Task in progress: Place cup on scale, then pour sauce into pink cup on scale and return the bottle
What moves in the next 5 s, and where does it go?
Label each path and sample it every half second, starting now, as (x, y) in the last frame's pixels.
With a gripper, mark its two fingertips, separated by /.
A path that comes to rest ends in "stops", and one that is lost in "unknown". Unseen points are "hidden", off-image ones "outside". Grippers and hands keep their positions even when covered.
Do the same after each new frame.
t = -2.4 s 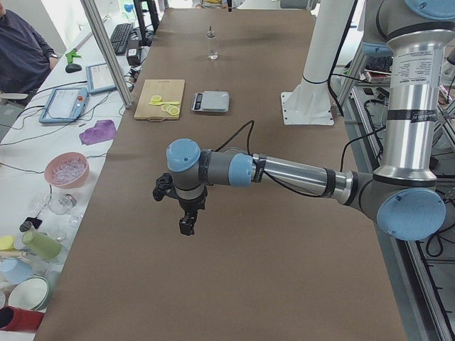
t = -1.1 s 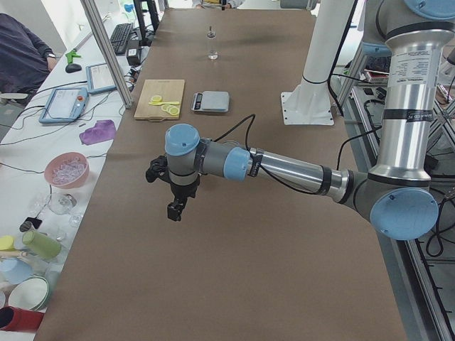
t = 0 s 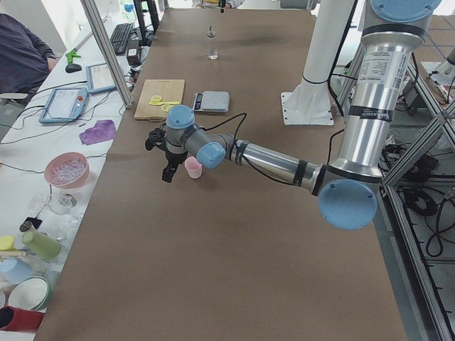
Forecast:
pink cup: (193, 168) (193, 168) (193, 168) (193, 168) (197, 143) (201, 115) (205, 101) (209, 95) (212, 91) stops
robot's left gripper: (169, 182)/(179, 165) (183, 176)/(189, 160) (185, 176)/(190, 163) (187, 176)/(191, 167) (189, 158)/(189, 158) (192, 118)/(192, 118) (206, 94)/(206, 94) (208, 91)/(209, 91) (210, 92)/(210, 92) (211, 93)/(211, 92) (208, 94)/(211, 86)

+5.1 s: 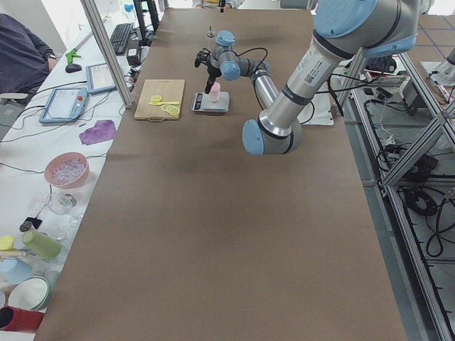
robot's left gripper: (206, 94)/(211, 84) (185, 108)/(193, 95) (162, 158)/(175, 145) (168, 217)/(181, 199) (171, 227)/(184, 208) stops
robot's right gripper: (221, 14)/(220, 9) (222, 15)/(221, 10) (223, 26)/(225, 21) (225, 35)/(226, 28) (223, 42)/(224, 35) (219, 48)/(219, 40) (216, 53)/(216, 46) (216, 55)/(216, 47) (215, 53)/(214, 45) (211, 53)/(211, 45) (209, 53)/(209, 45)

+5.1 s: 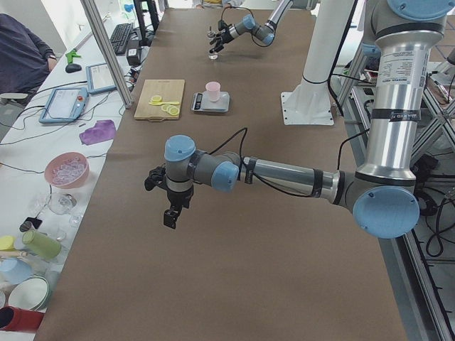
clear glass sauce bottle: (212, 45) (212, 44) (211, 43) (211, 42) (212, 43) (215, 49) (218, 54) stops
robot's left gripper: (173, 227)/(186, 209) (173, 228)/(186, 209) (173, 228)/(186, 210) (175, 230)/(187, 211) (191, 240)/(200, 218) (206, 253)/(213, 229) (212, 258)/(217, 233) (216, 261)/(220, 236) (217, 263)/(221, 238) (219, 267)/(223, 242) (223, 271)/(226, 245)
robot's right gripper: (209, 53)/(209, 45) (208, 51)/(208, 46) (208, 50)/(208, 45) (208, 49)/(207, 43) (209, 51)/(208, 44) (213, 60)/(211, 51) (217, 65)/(215, 54) (219, 63)/(217, 52) (220, 57)/(217, 46) stops

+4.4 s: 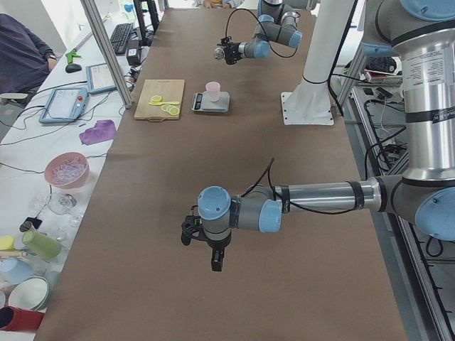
robot's left gripper: (219, 266)/(223, 241) (222, 270)/(225, 244) (224, 272)/(227, 246) (226, 274)/(228, 248) (227, 276)/(229, 250) stops

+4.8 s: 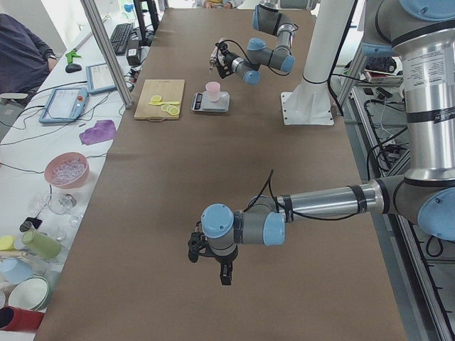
clear glass sauce bottle: (215, 55) (216, 56) (216, 57) (215, 56) (215, 55) (211, 51) (212, 48) (213, 45) (213, 42) (211, 45) (210, 48)
robot's left gripper: (228, 279)/(230, 253) (228, 279)/(230, 253) (228, 278)/(230, 252) (227, 278)/(229, 252) (225, 275)/(228, 249) (224, 273)/(226, 247) (219, 268)/(223, 243) (217, 265)/(221, 240) (215, 263)/(219, 238) stops
robot's right gripper: (219, 53)/(216, 43) (220, 54)/(217, 44) (220, 55)/(218, 45) (219, 60)/(217, 49) (217, 58)/(214, 46) (212, 58)/(209, 46) (212, 58)/(209, 48) (212, 54)/(209, 46) (212, 51)/(210, 43) (210, 53)/(209, 48) (206, 56)/(205, 52)

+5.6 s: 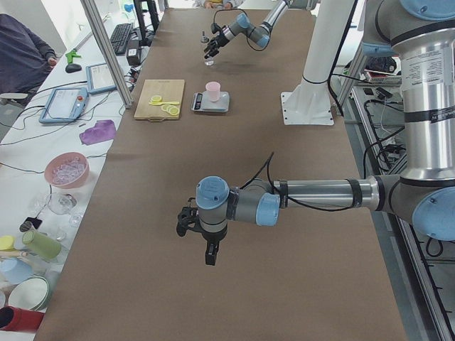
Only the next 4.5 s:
robot's right gripper: (204, 58)/(203, 53) (205, 58)/(204, 53) (206, 59)/(206, 54) (207, 60)/(206, 54) (209, 60)/(208, 53) (210, 59)/(208, 52) (218, 54)/(217, 47) (226, 49)/(224, 43) (225, 41)/(223, 35) (215, 24)/(213, 18)

